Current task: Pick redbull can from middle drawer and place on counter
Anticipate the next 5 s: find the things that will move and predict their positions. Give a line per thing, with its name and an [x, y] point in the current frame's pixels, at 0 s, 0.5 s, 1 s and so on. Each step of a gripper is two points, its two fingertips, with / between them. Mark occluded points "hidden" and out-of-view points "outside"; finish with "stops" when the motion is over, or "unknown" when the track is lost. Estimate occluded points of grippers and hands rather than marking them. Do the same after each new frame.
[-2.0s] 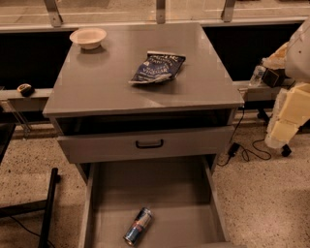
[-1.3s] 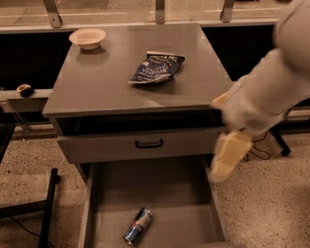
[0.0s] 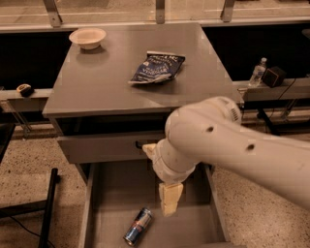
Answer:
robot gripper with yellow fingers: [143, 147]/[168, 214] [138, 152]/[169, 211] [133, 157]/[171, 208] [138, 181]/[181, 219] [142, 188]/[186, 222] [136, 192]/[180, 221] [130, 198]/[173, 224] [123, 205]/[166, 229] [119, 210]/[159, 235] [123, 219]/[148, 234] [126, 221]/[144, 233]

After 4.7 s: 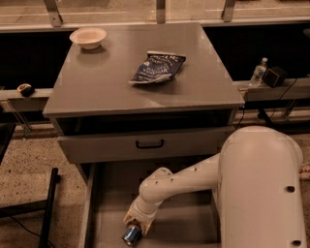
blue and silver Red Bull can: [137, 227] [137, 225] [139, 218] [153, 203] [176, 186] [193, 173] [204, 160] [216, 132] [228, 105] [226, 95] [212, 85]
robot gripper with yellow fingers: [124, 222]/[144, 234] [127, 220]/[143, 232] [129, 216]/[144, 227] [144, 200]/[157, 212] [169, 182]/[178, 196] [187, 169]/[195, 182] [199, 155]/[206, 171] [210, 127]/[217, 145] [221, 98]/[229, 119] [218, 89]/[228, 107] [203, 78]/[215, 95]

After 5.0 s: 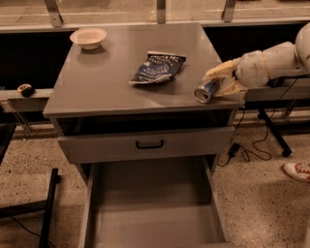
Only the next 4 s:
blue and silver Red Bull can: [212, 85] [205, 76] [197, 75] [190, 78] [188, 79] [190, 79] [184, 77] stops
robot gripper with yellow fingers: [203, 78]/[215, 95] [197, 69]/[209, 86] [189, 69]/[202, 85] [180, 73]/[195, 87] [177, 75]/[193, 89] [179, 73]/[195, 88] [174, 53]/[202, 89] [175, 51]/[205, 90] [176, 48]/[208, 90]

